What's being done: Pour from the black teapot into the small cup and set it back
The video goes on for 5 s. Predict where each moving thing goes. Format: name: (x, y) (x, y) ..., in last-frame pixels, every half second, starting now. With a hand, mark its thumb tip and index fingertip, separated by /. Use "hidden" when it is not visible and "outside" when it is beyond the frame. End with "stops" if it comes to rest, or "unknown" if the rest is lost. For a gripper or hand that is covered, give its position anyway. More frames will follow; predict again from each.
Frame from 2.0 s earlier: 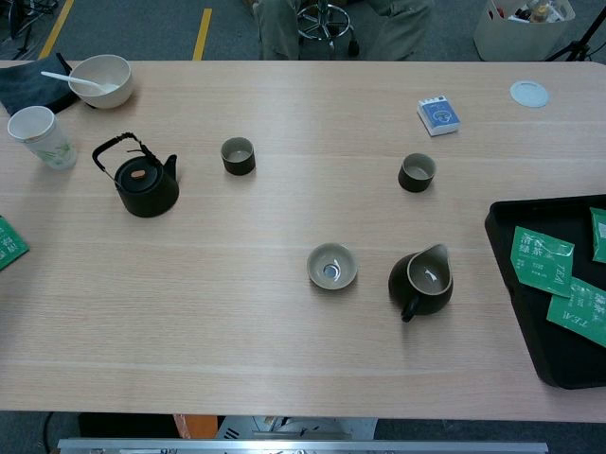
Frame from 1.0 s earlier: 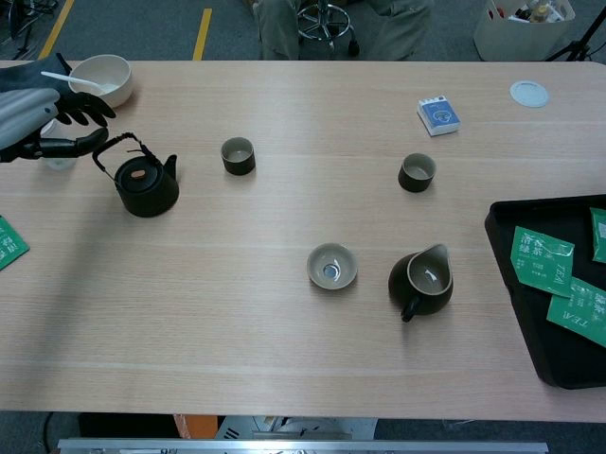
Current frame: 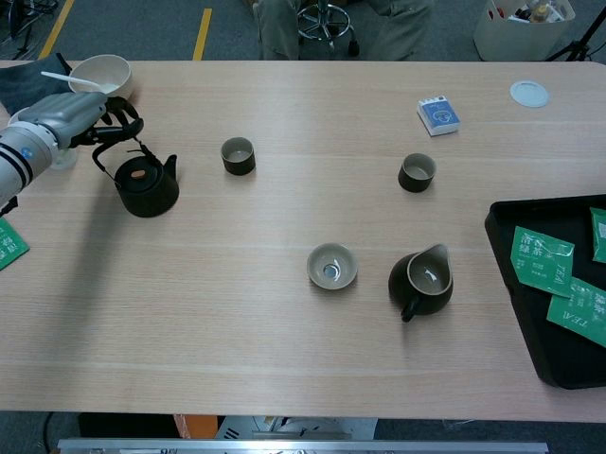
black teapot: (144, 183) (145, 184) (150, 200) (150, 205) (144, 212) (143, 215) (142, 216) stops
five-fingered robot hand: (142, 122)/(138, 122) (147, 134)/(141, 135) (168, 148)/(164, 148) (167, 148)/(159, 153) (162, 152)/(151, 159) (161, 155)/(147, 163) (156, 166)/(139, 171) (157, 174)/(138, 181) (167, 177)/(147, 185) (166, 178)/(144, 187) (144, 176)/(122, 187)

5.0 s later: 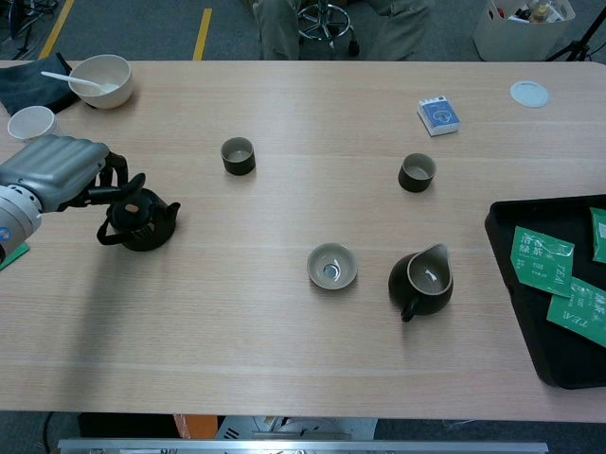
black teapot: (141, 220) (141, 220) (141, 220) (140, 221) (140, 221) (141, 221) (145, 228) (150, 238) (148, 248) (134, 235) (116, 194)
five-fingered robot hand: (144, 176)/(122, 187) (138, 214)/(128, 210) (148, 213)/(130, 216) (151, 219)/(132, 220) (156, 221)/(135, 222) (166, 226)/(144, 225) (169, 230)/(151, 227) (173, 224)/(155, 229) (177, 209)/(152, 217) (178, 190)/(147, 199) (167, 144)/(134, 156)

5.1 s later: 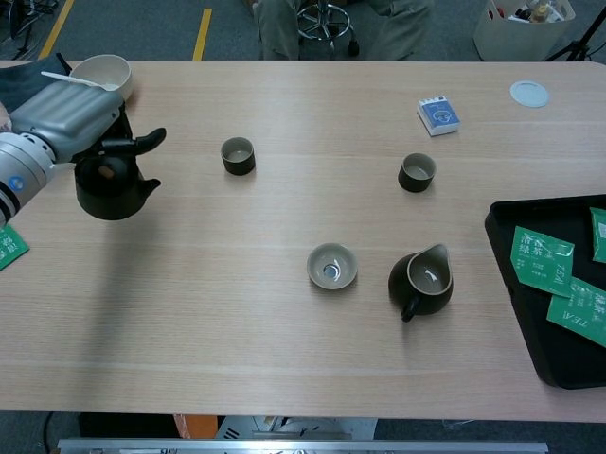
black teapot: (112, 183) (105, 164) (112, 157) (132, 149) (152, 136) (166, 136) (182, 134) (186, 127) (185, 125) stops
five-fingered robot hand: (164, 131)/(130, 144) (152, 123)/(120, 126) (150, 111)/(128, 117) (168, 104)/(150, 109) (191, 95)/(172, 100) (205, 99)/(187, 102) (220, 100)/(202, 102) (223, 103)/(209, 101) (223, 105)/(211, 101) stops

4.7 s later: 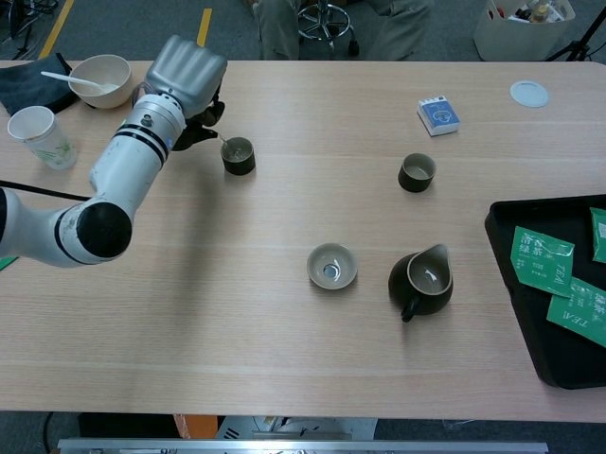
black teapot: (185, 120) (186, 121) (186, 124) (183, 128) (169, 147) (156, 194) (145, 207) (142, 207) stops
five-fingered robot hand: (223, 102)/(213, 98) (223, 103)/(214, 99) (222, 103)/(210, 101) (214, 101)/(199, 102) (187, 107)/(172, 113) (163, 152)/(149, 160) (154, 170)/(139, 177) (147, 174)/(134, 180) (112, 148)/(110, 144) (79, 122)/(86, 107) outside

